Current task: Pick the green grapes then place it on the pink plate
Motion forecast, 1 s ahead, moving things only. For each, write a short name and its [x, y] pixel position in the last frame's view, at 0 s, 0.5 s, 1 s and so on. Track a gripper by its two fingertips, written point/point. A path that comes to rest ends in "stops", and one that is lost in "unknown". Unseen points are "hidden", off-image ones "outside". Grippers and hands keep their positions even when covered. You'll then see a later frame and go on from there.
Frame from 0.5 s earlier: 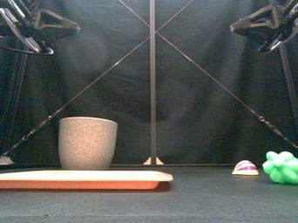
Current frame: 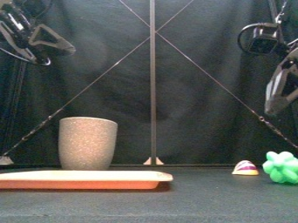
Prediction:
left gripper: [75, 49]/[73, 52] [75, 50]/[73, 54] [76, 55]/[74, 58]
right gripper: [271, 115]/[266, 112] [278, 132]/[272, 126] [295, 151]/[275, 147]

